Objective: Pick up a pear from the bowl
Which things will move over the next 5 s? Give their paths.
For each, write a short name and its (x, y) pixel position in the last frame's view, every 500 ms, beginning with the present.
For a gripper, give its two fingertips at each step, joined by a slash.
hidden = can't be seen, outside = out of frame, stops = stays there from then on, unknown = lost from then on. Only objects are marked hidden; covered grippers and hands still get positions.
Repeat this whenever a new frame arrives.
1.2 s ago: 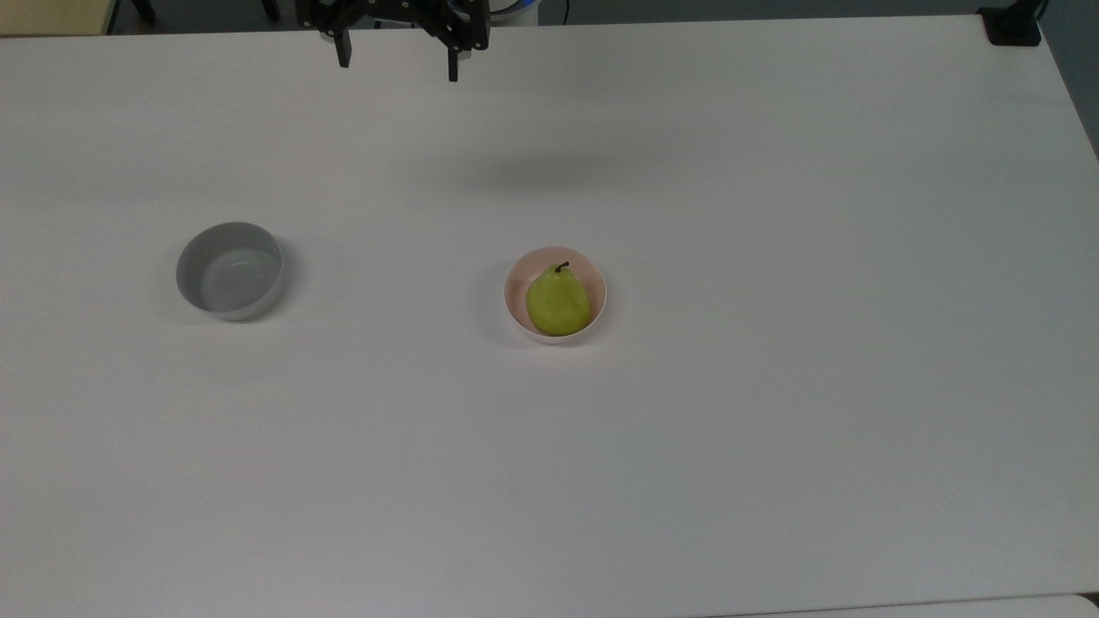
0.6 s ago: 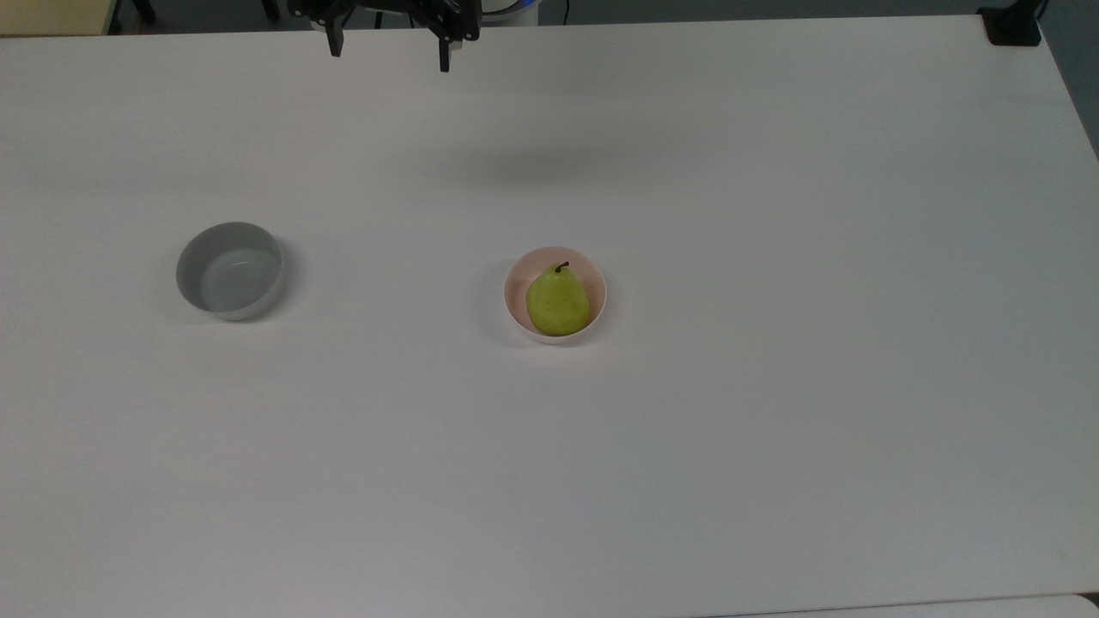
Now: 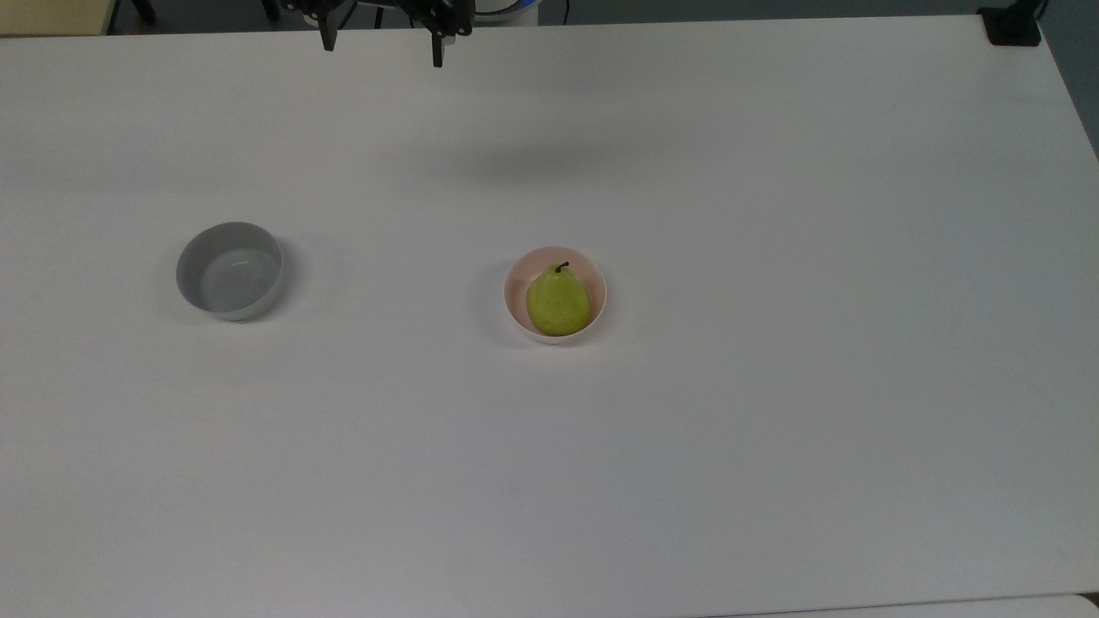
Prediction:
gripper: (336, 44)/(433, 58) (354, 62)/(451, 73) (415, 103)/(509, 107) (443, 163)/(533, 163) (474, 204)/(558, 201) (491, 240)/(574, 237) (497, 251)/(578, 251) (495, 269)/(574, 268) (499, 285)/(576, 284) (520, 298)/(590, 295) (527, 302)/(584, 299)

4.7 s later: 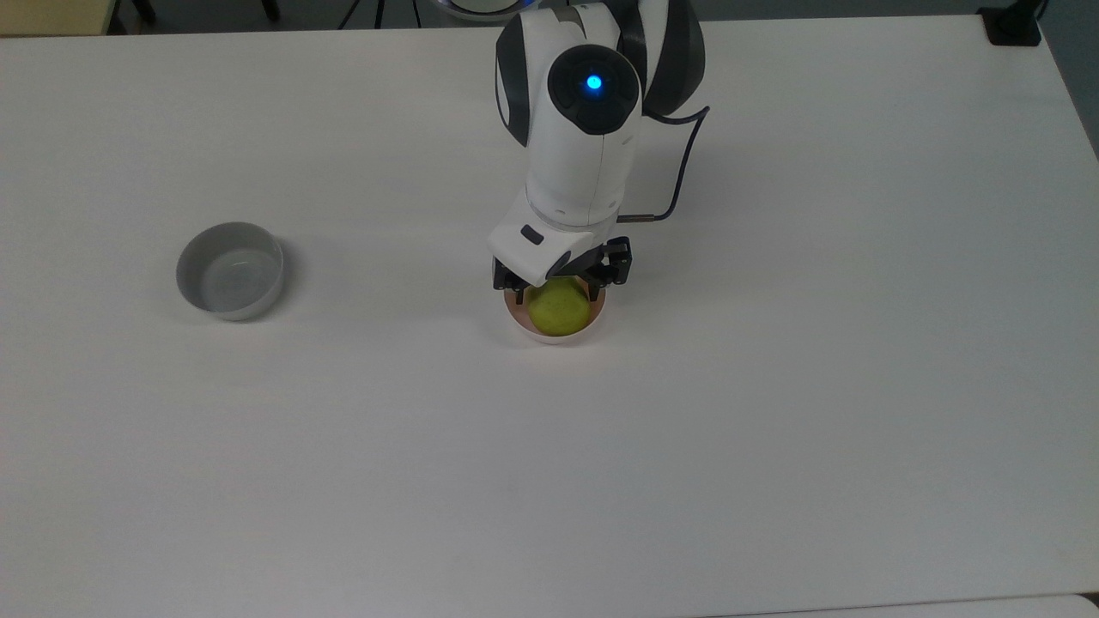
green pear: (558, 302) (557, 302) (554, 288) (549, 247) (509, 236) (432, 238) (402, 268) (403, 289) stops
gripper: (523, 300)/(591, 297) (528, 303)/(583, 300) (528, 292)/(583, 290) (521, 245)/(579, 243) (488, 229)/(548, 229) (391, 232)/(452, 234) (365, 259)/(423, 261) (373, 291)/(431, 293) (361, 289)/(438, 291) (374, 235)/(458, 238) (401, 143)/(492, 146)

